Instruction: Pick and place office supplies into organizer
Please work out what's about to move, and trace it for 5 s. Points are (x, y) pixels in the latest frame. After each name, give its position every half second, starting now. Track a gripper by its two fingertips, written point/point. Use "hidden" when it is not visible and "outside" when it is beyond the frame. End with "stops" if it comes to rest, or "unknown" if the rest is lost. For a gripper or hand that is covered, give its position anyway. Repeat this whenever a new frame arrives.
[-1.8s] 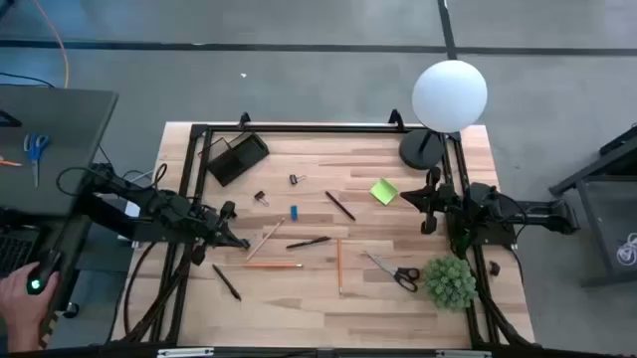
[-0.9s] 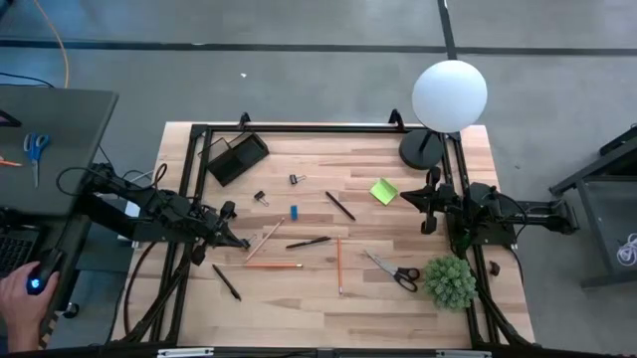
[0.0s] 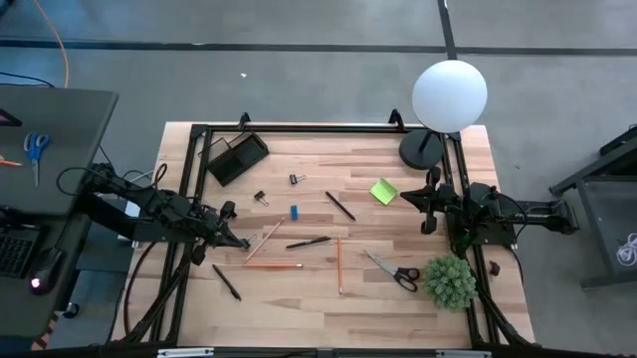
robot's left gripper: (242, 247)/(242, 247) (242, 247)/(242, 247) (245, 229)/(245, 229) (244, 227)/(244, 227) (246, 223)/(246, 223) (242, 225)/(242, 225) (258, 230)/(258, 230) (271, 228)/(271, 228) (277, 232)/(277, 232) stops
robot's right gripper: (400, 194)/(400, 194) (400, 194)/(400, 194) (400, 194)/(400, 194) (400, 194)/(400, 194) (403, 190)/(403, 190) (405, 188)/(405, 188) (408, 181)/(408, 181) (379, 197)/(381, 192) (341, 195)/(345, 189) (334, 202)/(337, 197) (340, 207)/(343, 203)

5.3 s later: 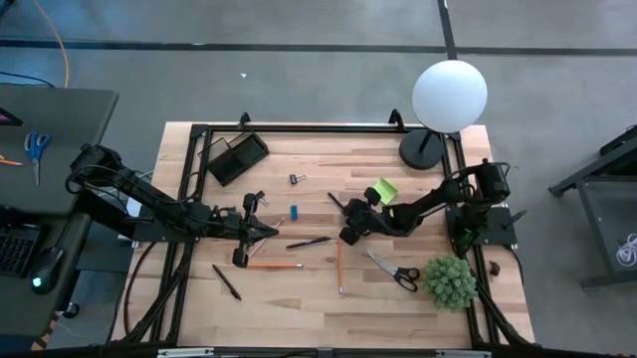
dark pencil: (341, 207) (339, 210) (331, 213) (318, 220) (308, 225) (304, 226) (304, 226) (304, 226) (301, 222) (282, 200) (251, 162)
robot's left gripper: (279, 233)/(279, 233) (279, 233)/(279, 233) (279, 229)/(279, 229) (279, 227)/(278, 232) (288, 214)/(289, 231) (293, 215)/(294, 227) (300, 219)/(301, 228) (302, 223)/(302, 226) (302, 223)/(302, 224) (290, 199)/(290, 199) (249, 152)/(250, 152)
robot's right gripper: (341, 212)/(344, 208) (344, 213)/(345, 212) (334, 216)/(335, 215) (322, 227)/(323, 226) (312, 227)/(312, 226) (310, 230)/(310, 228) (310, 228)/(310, 226) stops

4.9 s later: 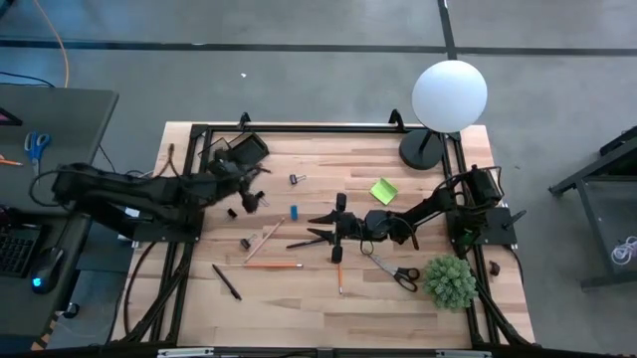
dark pencil: (255, 167) (235, 140) (226, 142) (221, 145) hidden (210, 147) stops
robot's left gripper: (259, 162)/(260, 163) (226, 137)/(227, 137) (218, 135)/(219, 135) (212, 135)/(213, 135) (217, 140)/(225, 143) (260, 155)/(266, 163) (287, 165)/(291, 174) (292, 168)/(296, 179) (289, 168)/(295, 185) (291, 173)/(295, 186) (291, 177)/(293, 183)
robot's right gripper: (307, 229)/(308, 223) (308, 233)/(308, 227) (310, 228)/(310, 222) (310, 230)/(311, 224) (311, 228)/(311, 223) (309, 199)/(311, 194) (309, 197)/(309, 192) (316, 206)/(315, 200) (318, 210)/(316, 204) stops

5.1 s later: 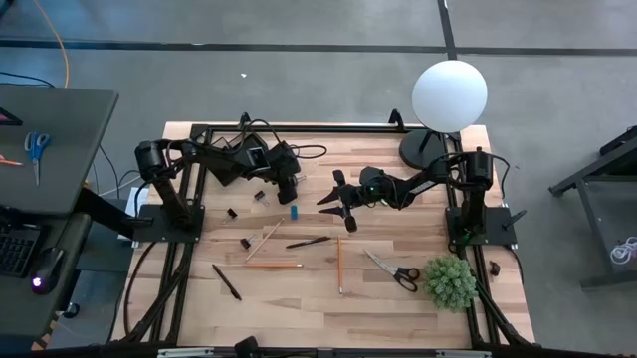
robot's left gripper: (291, 177)/(293, 183) (275, 167)/(277, 174) (235, 155)/(241, 162) (225, 157)/(231, 165) (236, 160)/(244, 172) (260, 188)/(259, 199) (263, 188)/(255, 203) (262, 190)/(253, 202) stops

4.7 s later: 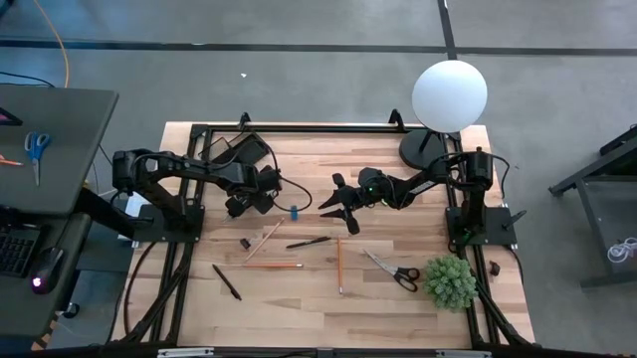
robot's left gripper: (263, 190)/(254, 198) (260, 192)/(255, 196) (246, 181)/(244, 188) (248, 180)/(248, 182) (251, 182)/(250, 191) (253, 178)/(251, 196) (252, 184)/(250, 196) (247, 188)/(248, 195) (229, 169)/(232, 176) (214, 165)/(219, 171) (214, 162)/(222, 173)

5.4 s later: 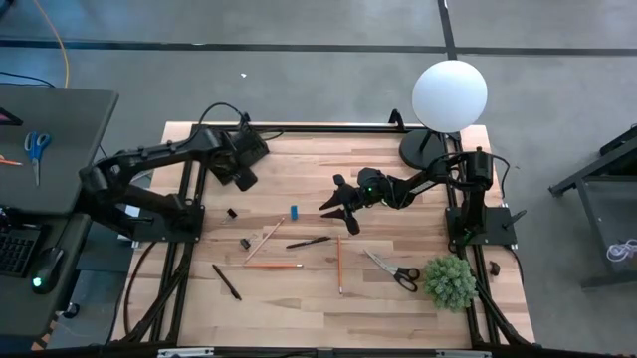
robot's left gripper: (237, 162)/(243, 170) (294, 174)/(295, 182) (289, 207)/(288, 212) (276, 217)/(275, 220) (276, 217)/(276, 220) (276, 212)/(276, 215) (276, 214)/(276, 217) (276, 220)/(275, 223) stops
robot's right gripper: (320, 216)/(319, 210) (314, 213)/(313, 207) (305, 219)/(306, 213) (307, 196)/(309, 191) (303, 194)/(304, 188) (303, 205)/(305, 197) (306, 229)/(308, 217) (318, 241)/(319, 233) (318, 244)/(319, 236) (319, 243)/(319, 241) (319, 242)/(319, 241)

